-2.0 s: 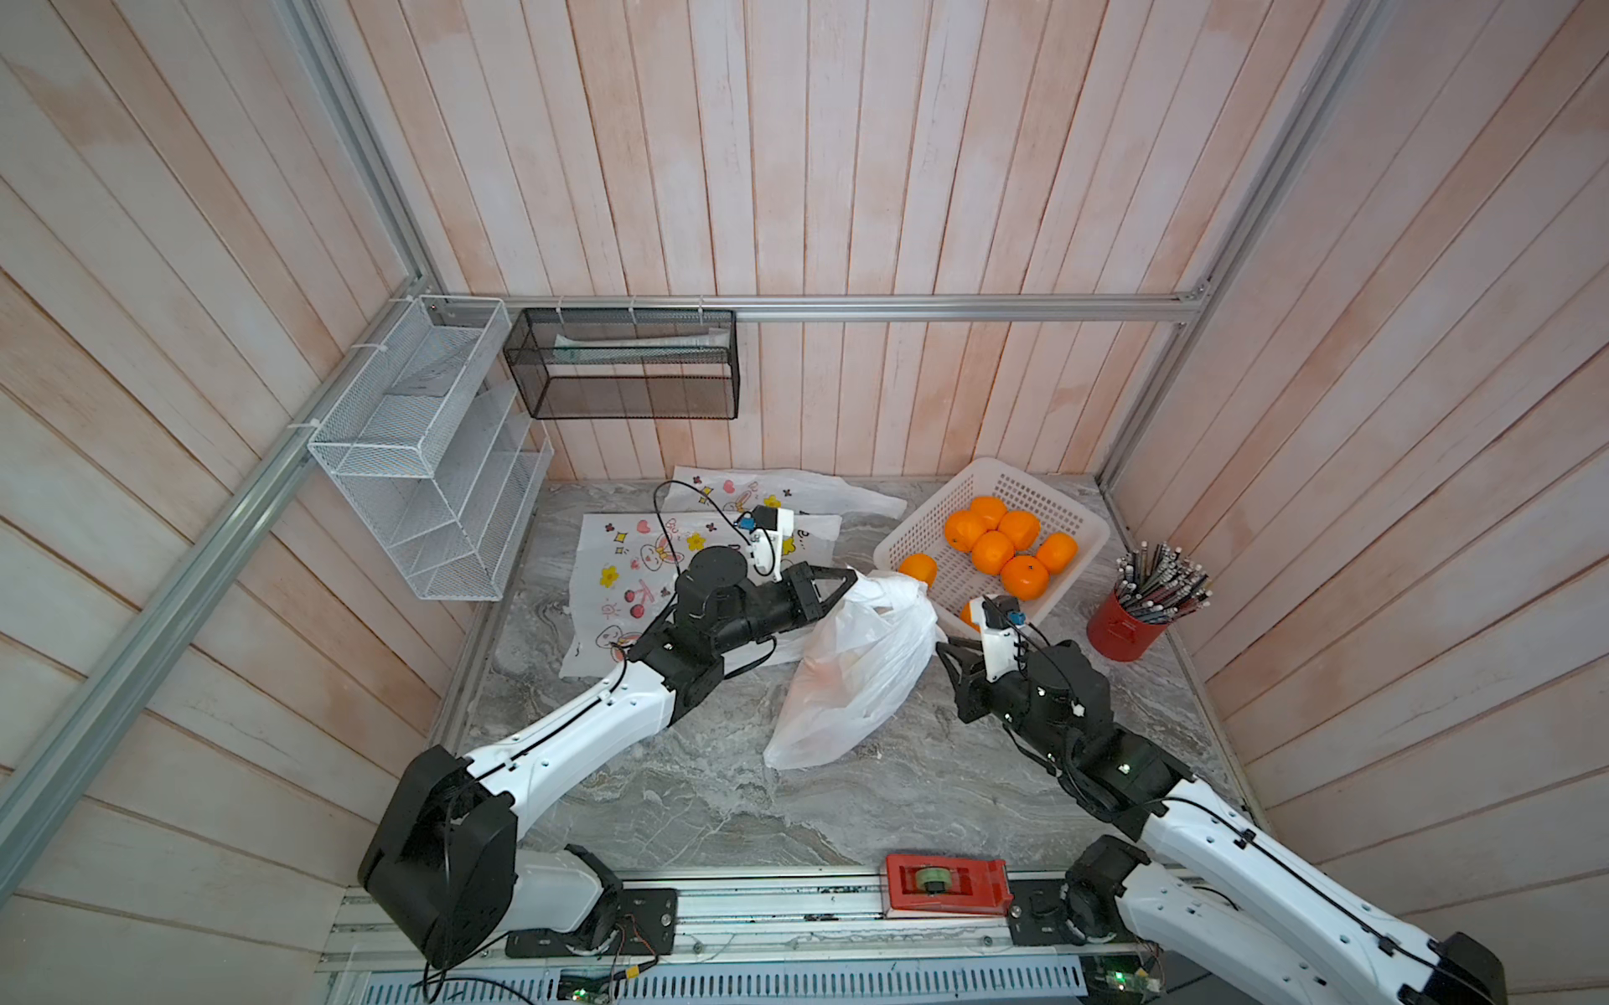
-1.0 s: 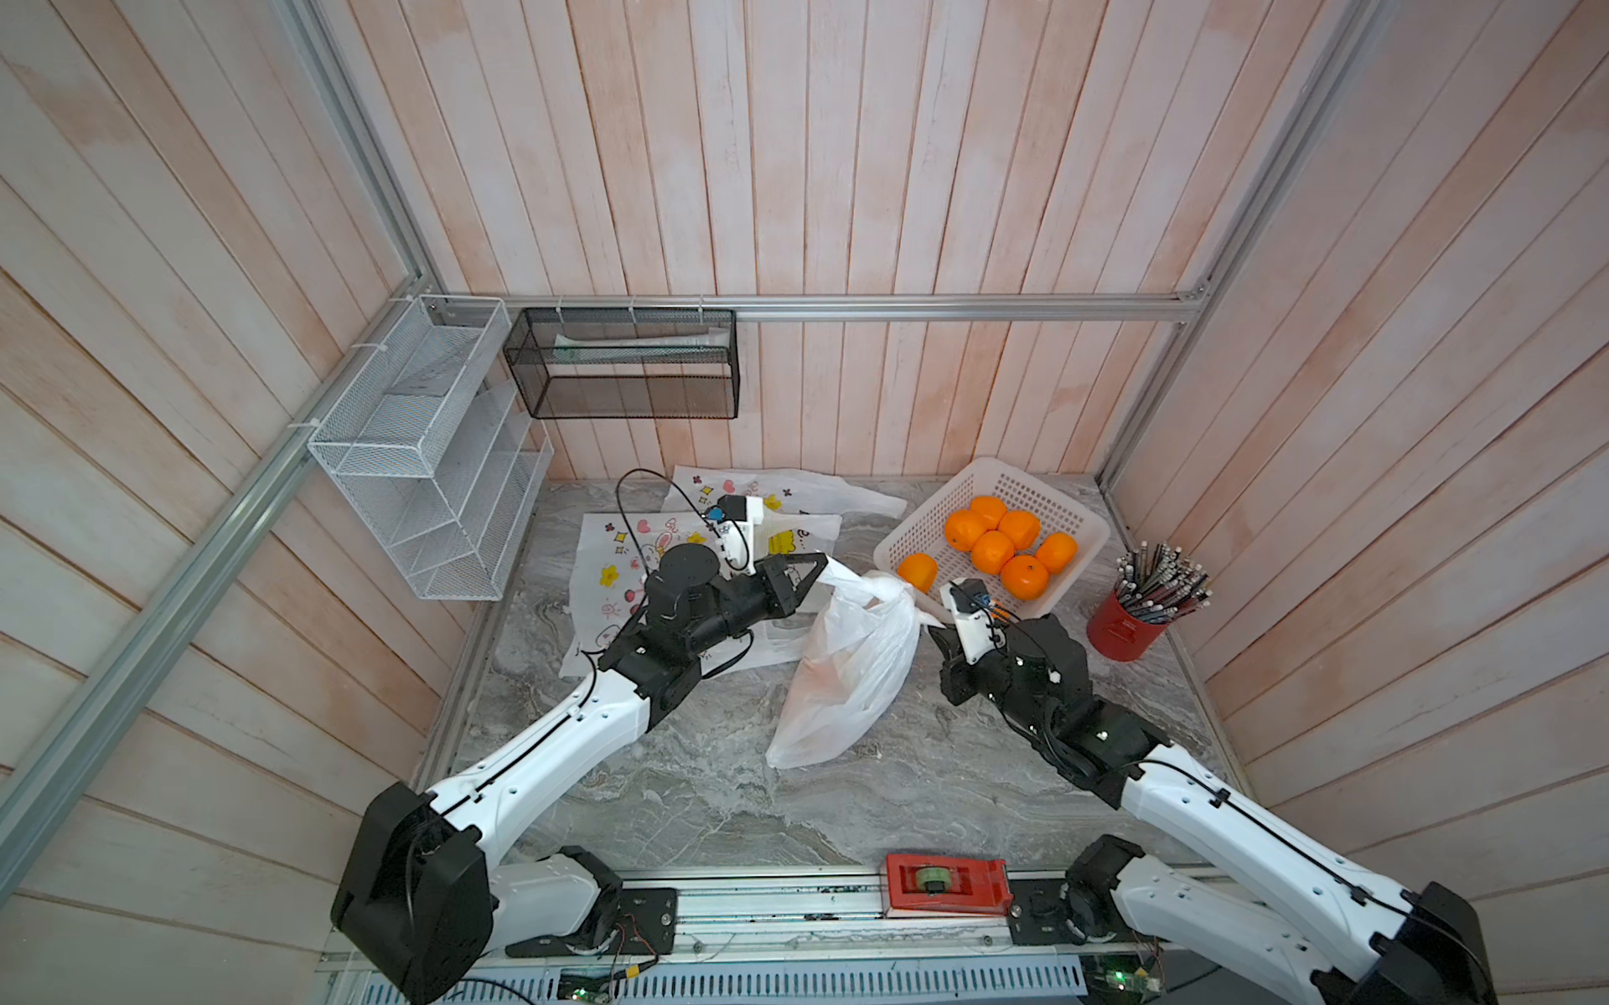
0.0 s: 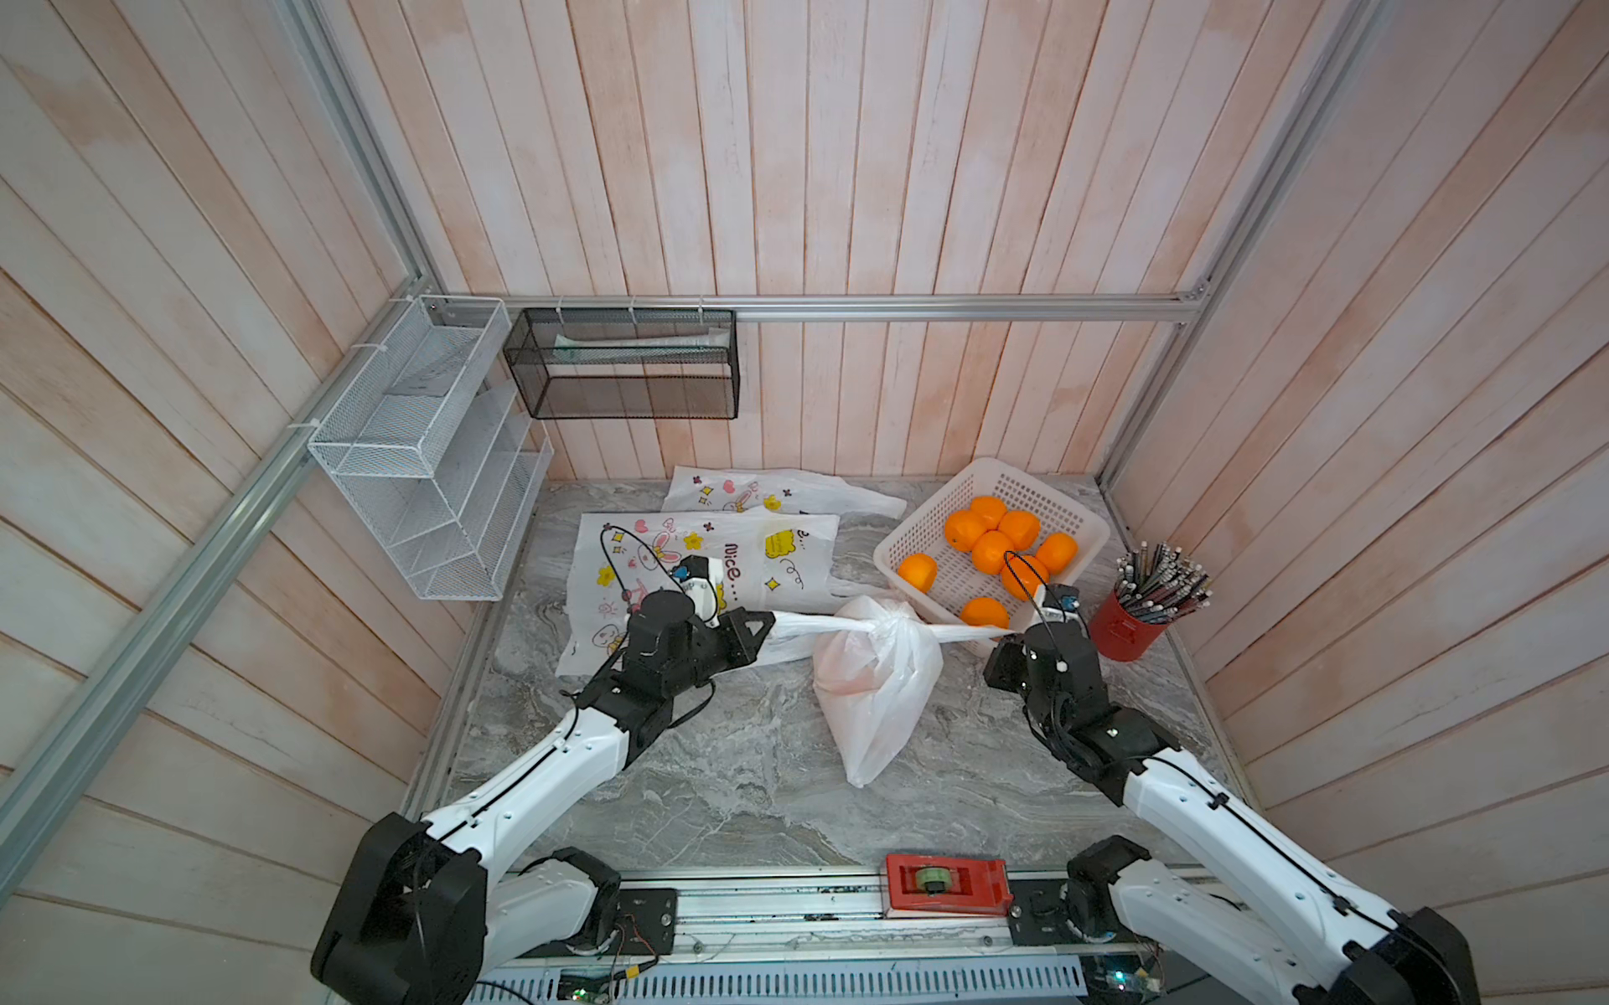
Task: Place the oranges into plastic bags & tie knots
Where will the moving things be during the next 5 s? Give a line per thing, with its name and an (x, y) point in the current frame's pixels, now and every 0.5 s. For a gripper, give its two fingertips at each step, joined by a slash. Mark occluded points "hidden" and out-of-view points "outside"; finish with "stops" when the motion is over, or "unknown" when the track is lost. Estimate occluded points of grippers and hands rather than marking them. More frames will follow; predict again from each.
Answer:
white plastic bag of oranges: (875, 678) (898, 671) (941, 699) (966, 731) stops
robot's left gripper: (771, 616)/(771, 616) (787, 584)/(787, 584) (851, 608)/(851, 608) (877, 694)/(877, 694) (876, 711)/(889, 714) (743, 573)/(772, 567) (736, 610)/(769, 606) (746, 601)/(771, 599) (752, 602)/(766, 601) (754, 603)/(754, 603) (723, 553)/(723, 553)
robot's right gripper: (1011, 634)/(1013, 635) (1029, 607)/(1030, 607) (1073, 612)/(1075, 613) (1112, 663)/(1113, 663) (1108, 645)/(1147, 667) (1132, 567)/(1209, 601) (1041, 562)/(1103, 582) (1038, 569)/(1101, 588) (1039, 572)/(1102, 590) (1039, 573)/(1103, 591) (1016, 564)/(1076, 580)

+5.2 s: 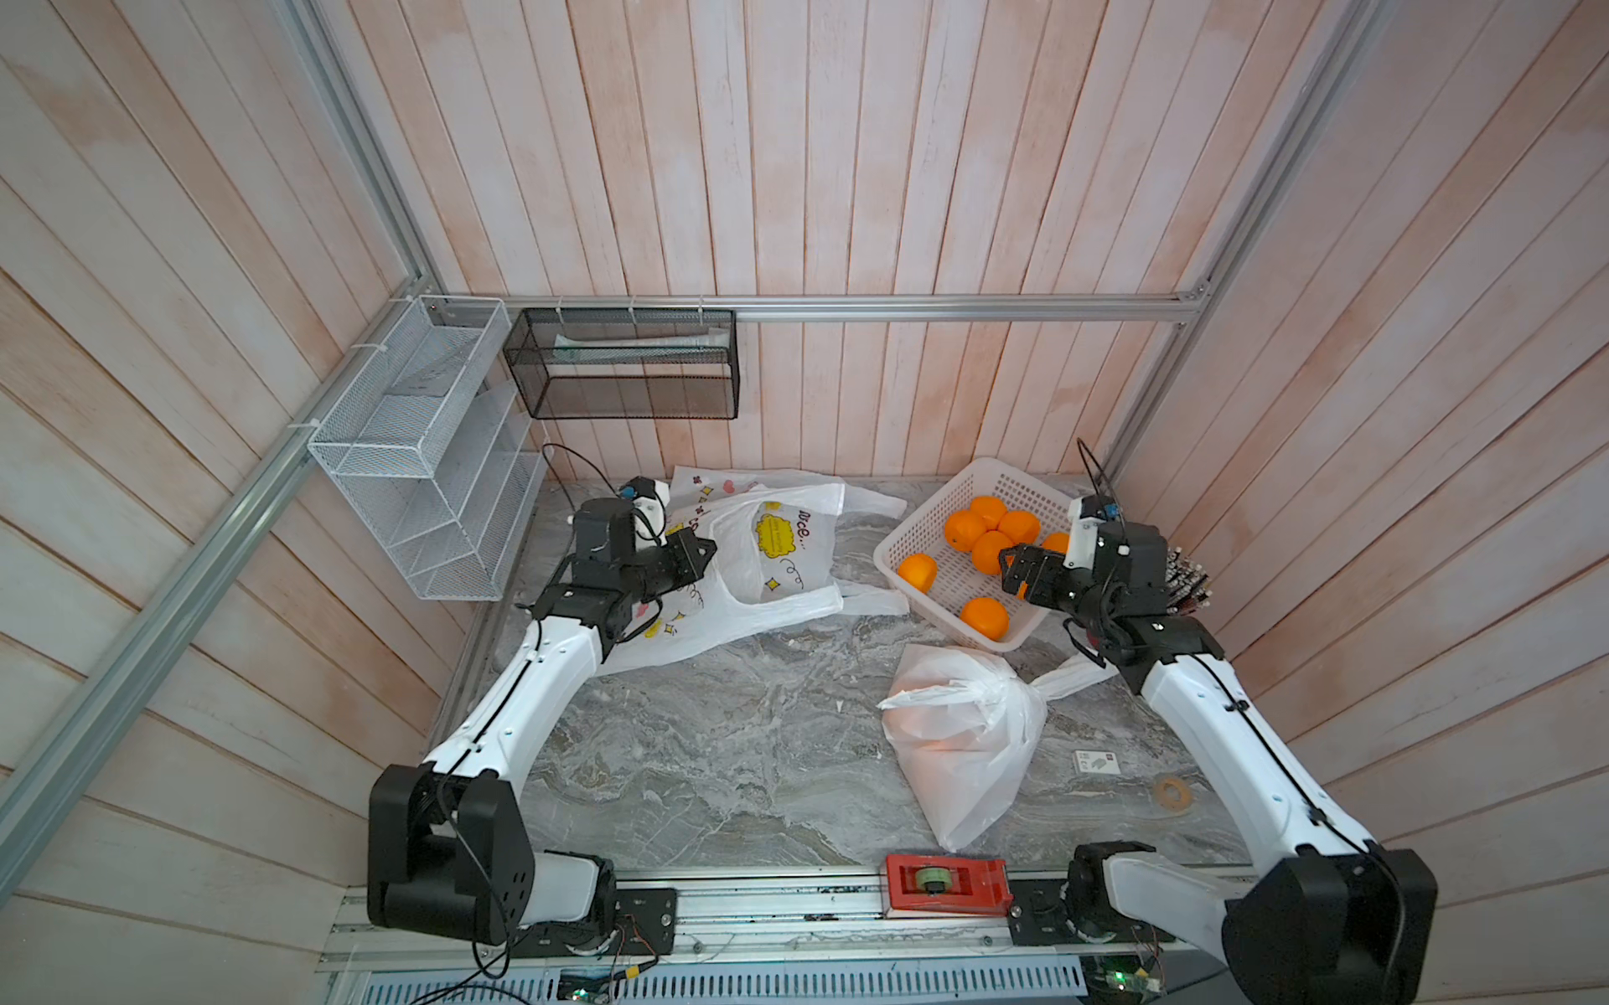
cartoon-printed plastic bag: (696, 583) (711, 580) (713, 581) (714, 584) (723, 585) (738, 609) (748, 633) (723, 651) stops
orange: (918, 570) (918, 570) (917, 570) (923, 560) (949, 530) (873, 533) (802, 538) hidden hidden hidden hidden
robot's left gripper: (715, 546)/(715, 546) (717, 535)/(717, 535) (718, 535)/(718, 535) (718, 535)/(718, 535) (731, 533)/(731, 533) (770, 542)/(770, 542) (768, 543)/(768, 543) (767, 547)/(767, 547) (758, 560)/(758, 560) stops
robot's right gripper: (1003, 554)/(1061, 569) (942, 538)/(990, 551) (895, 553)/(932, 561) (903, 567)/(925, 572) (938, 515)/(964, 520) (870, 493)/(893, 489) (782, 543)/(803, 538) (770, 553)/(800, 546) (805, 514)/(830, 506) (936, 477)/(980, 480) (954, 524)/(1006, 531)

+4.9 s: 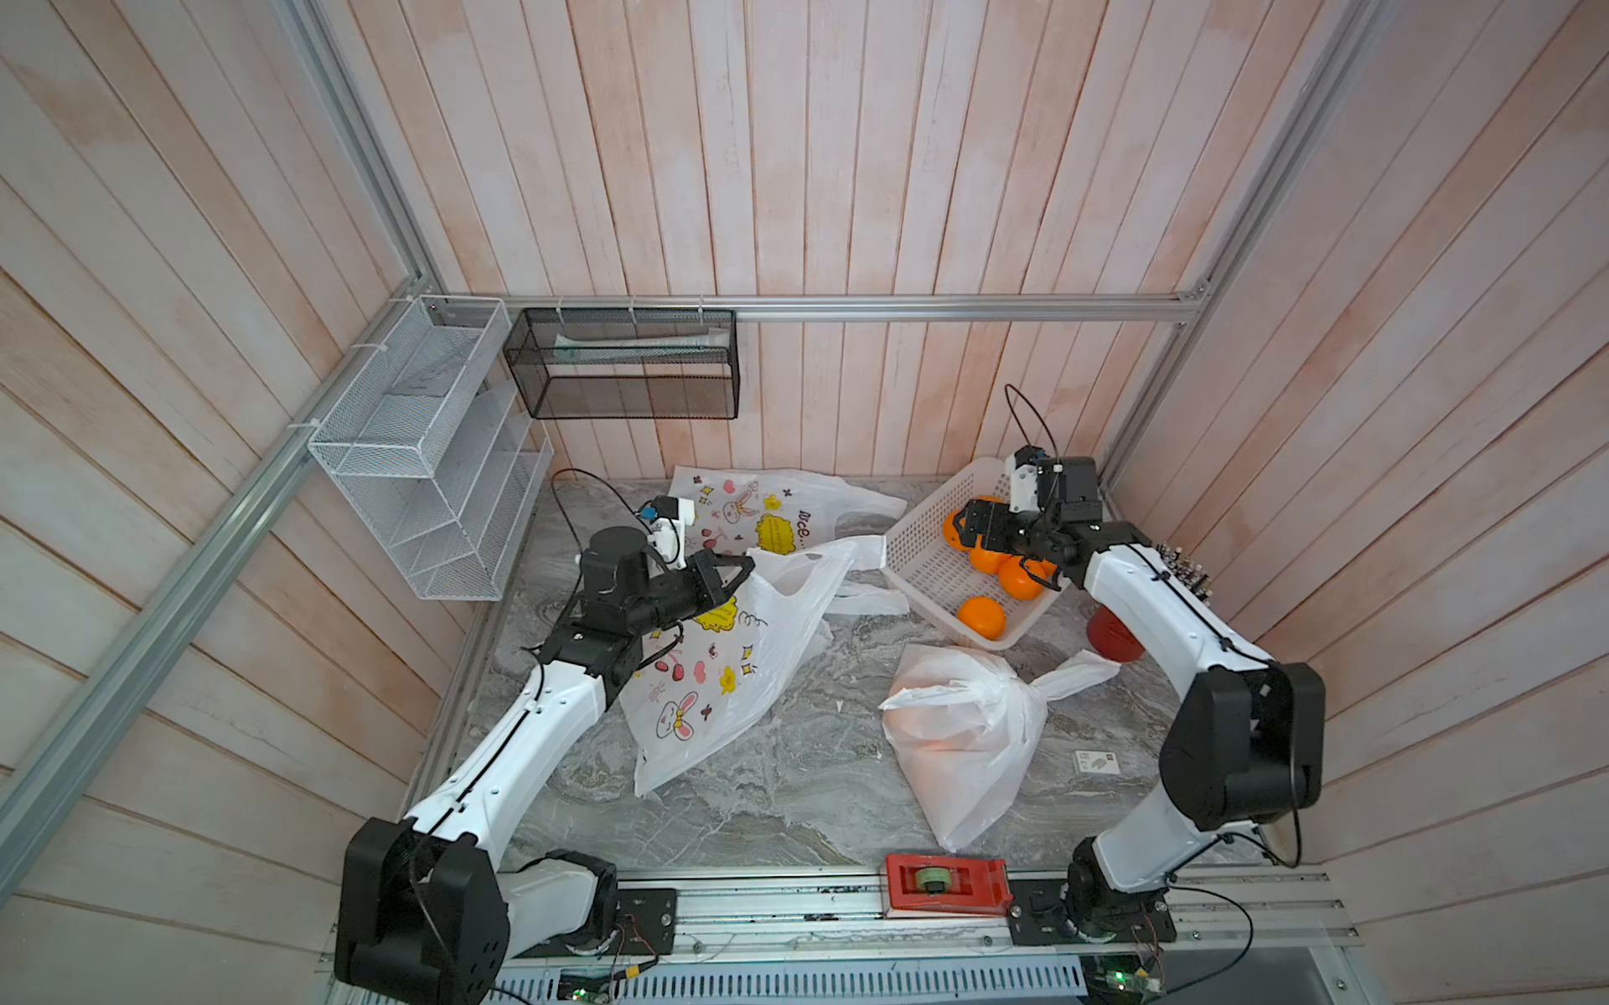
orange: (988, 553) (988, 553) (986, 553) (996, 548) (890, 513) (795, 580) (778, 608) hidden hidden hidden hidden
robot's left gripper: (753, 563)/(753, 563) (754, 565)/(754, 565) (757, 568)/(757, 568) (758, 569)/(758, 569) (756, 583)/(756, 583) (752, 581)/(752, 581) (751, 582)/(751, 582) (740, 596)/(740, 596) stops
robot's right gripper: (956, 520)/(1008, 528) (961, 536)/(1013, 538) (964, 549)/(1009, 549) (976, 542)/(1015, 543) (871, 503)/(906, 499) (775, 572)/(804, 567) (744, 614)/(770, 611) (730, 627)/(768, 623) (756, 599)/(779, 595) (824, 545)/(848, 543) (973, 535)/(1024, 541)

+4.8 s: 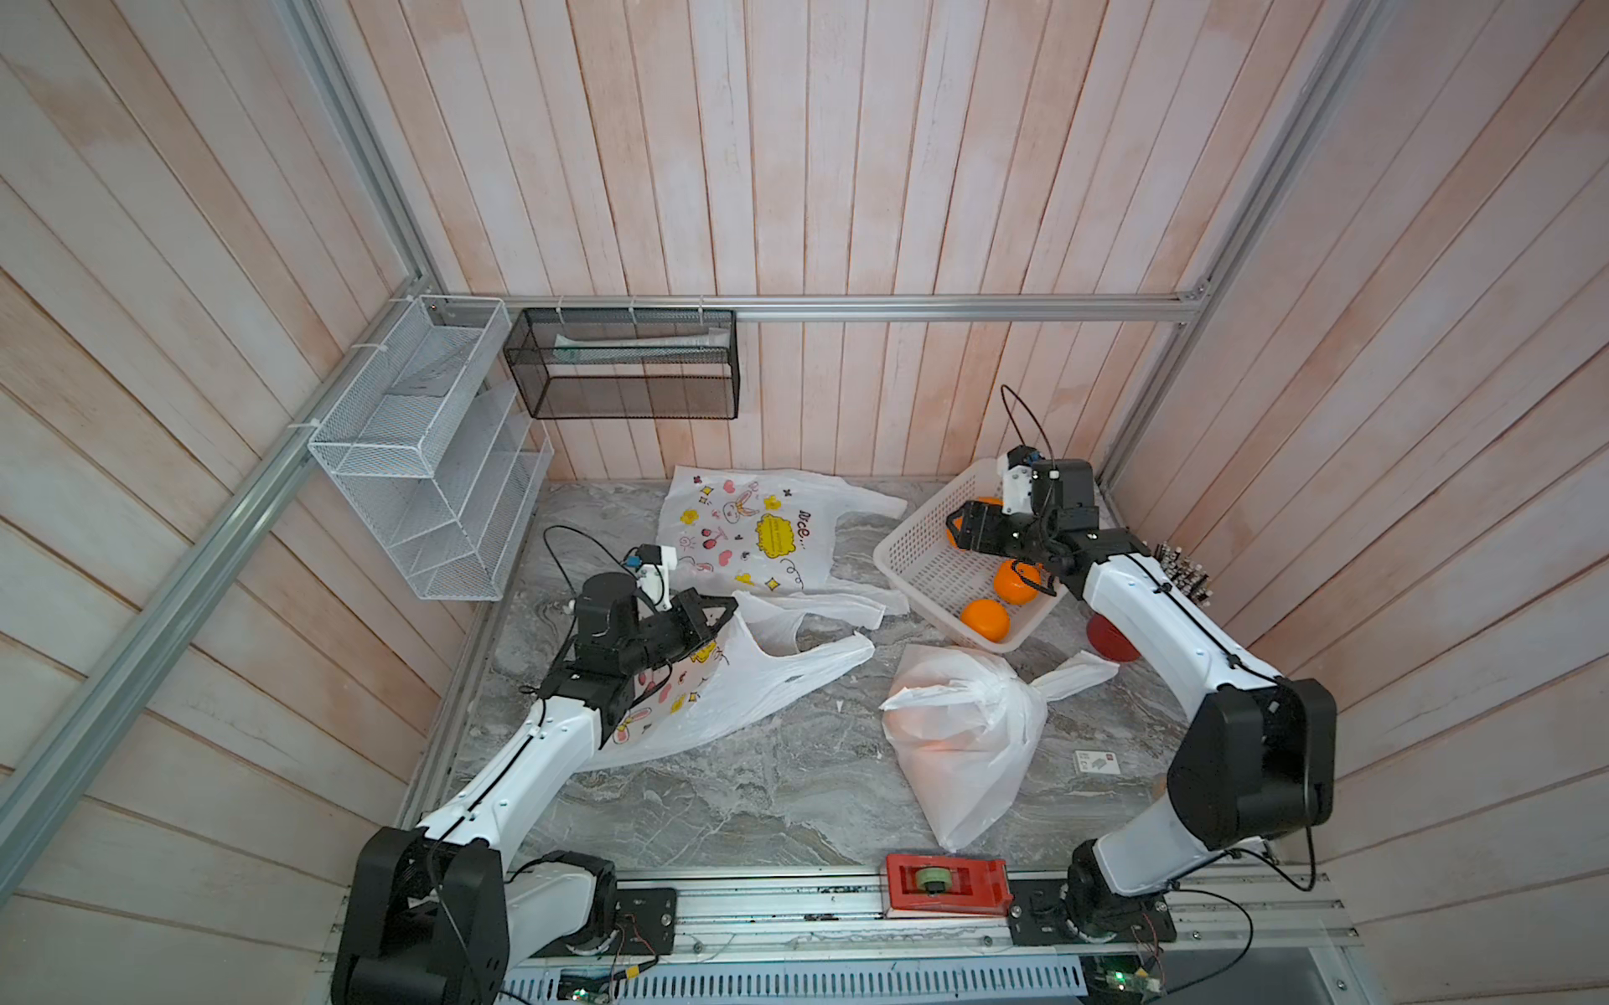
orange: (965, 530) (965, 530) (967, 537) (965, 541) (950, 531) (901, 548) (803, 605) (748, 621) (737, 626) stops
robot's right gripper: (947, 520)/(989, 527) (960, 519)/(1011, 518) (946, 516)/(980, 509) (940, 545)/(978, 538) (955, 539)/(983, 536) (843, 559)/(867, 554) (752, 630)/(775, 626) (705, 612)/(740, 610) (721, 621)/(760, 617) (750, 614)/(766, 612) (846, 541)/(874, 540)

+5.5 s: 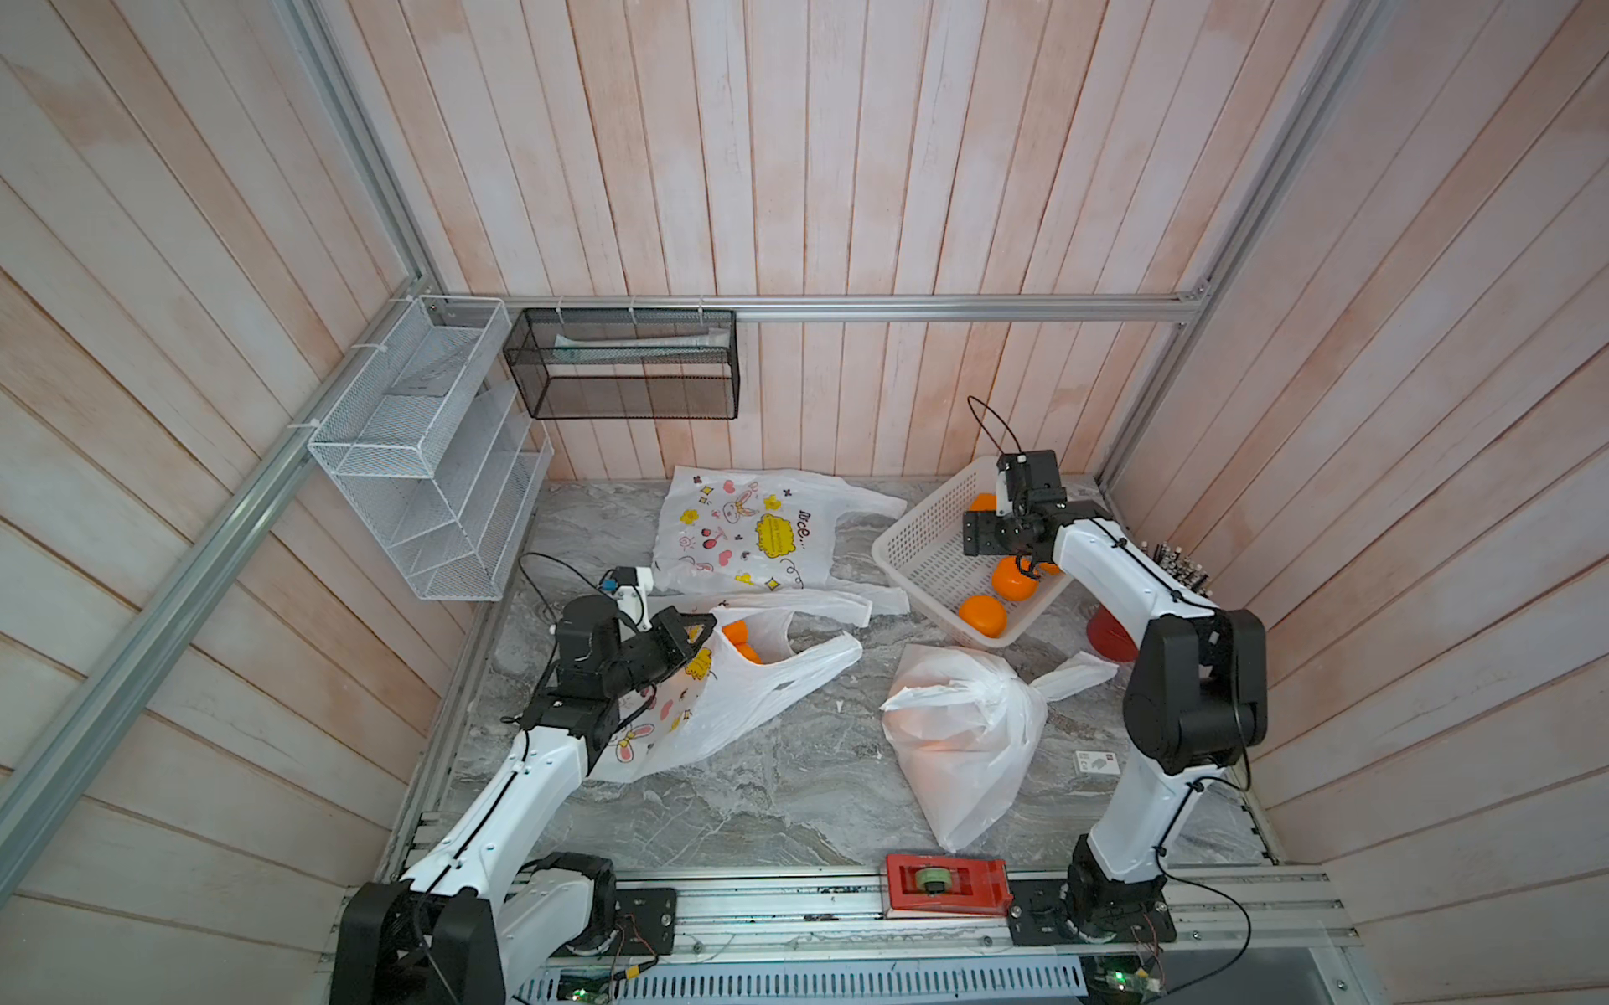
orange: (1013, 578) (1013, 578) (1014, 571) (959, 559) (830, 588) (754, 636) (737, 646) (743, 660) (747, 666) stops
robot's right gripper: (968, 536)/(1023, 534) (983, 567)/(1037, 561) (990, 579)/(1026, 574) (982, 516)/(1021, 516) (783, 588)/(812, 580) (724, 633)/(752, 626) (692, 653)/(729, 644) (719, 635)/(744, 628) (801, 588)/(840, 579) (840, 635)/(878, 623) (848, 623)/(850, 623)

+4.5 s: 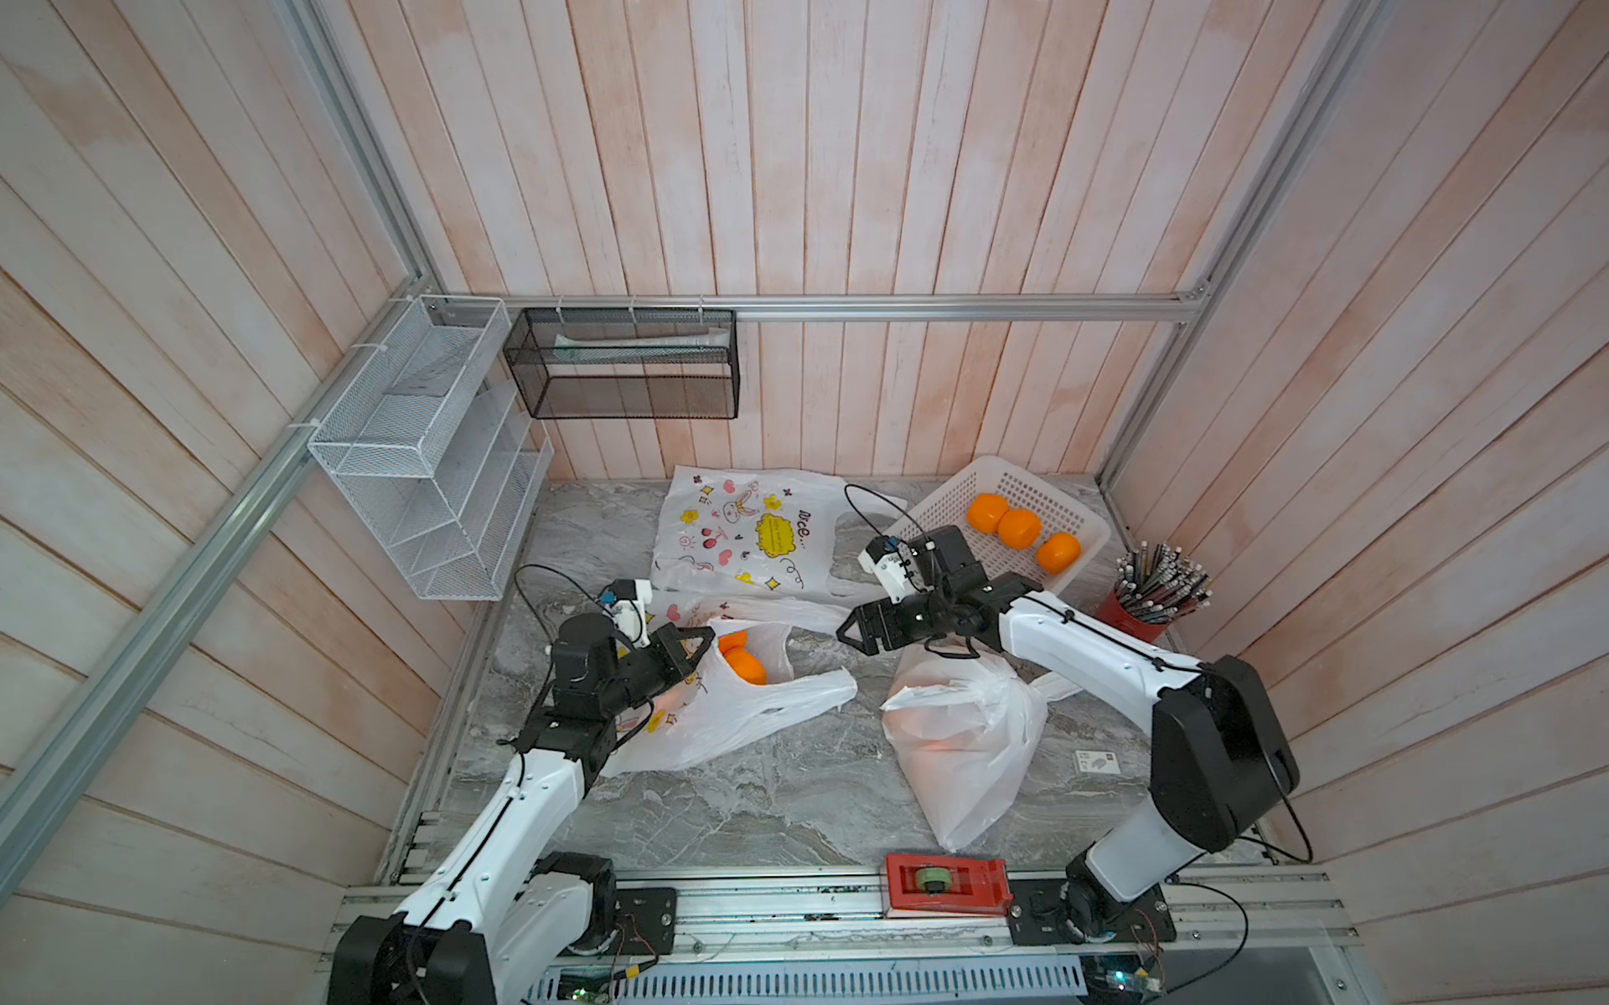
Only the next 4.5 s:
cartoon-printed plastic bag: (709, 696) (711, 690) (706, 683) (699, 678) (701, 678) (719, 672) (773, 645) (801, 607) (810, 615) (808, 619)
orange: (747, 666) (755, 675) (762, 680) (767, 678) (769, 680) (774, 683) hidden hidden hidden (827, 636)
robot's left gripper: (713, 632)/(713, 632) (704, 607)/(718, 603) (819, 651)/(843, 679) (849, 731)/(879, 784) (843, 720)/(859, 752) (852, 708)/(852, 708) (731, 538)/(731, 538) (749, 524)/(749, 524) (774, 552)/(774, 552) (785, 569)/(785, 569)
robot's right gripper: (840, 635)/(878, 623) (848, 623)/(850, 623) (864, 608)/(865, 608) (865, 612)/(866, 612) (866, 615)/(867, 615) (862, 600)/(863, 600) (873, 482)/(874, 482) (902, 470)/(903, 470) (926, 480)/(951, 476) (835, 569)/(863, 508)

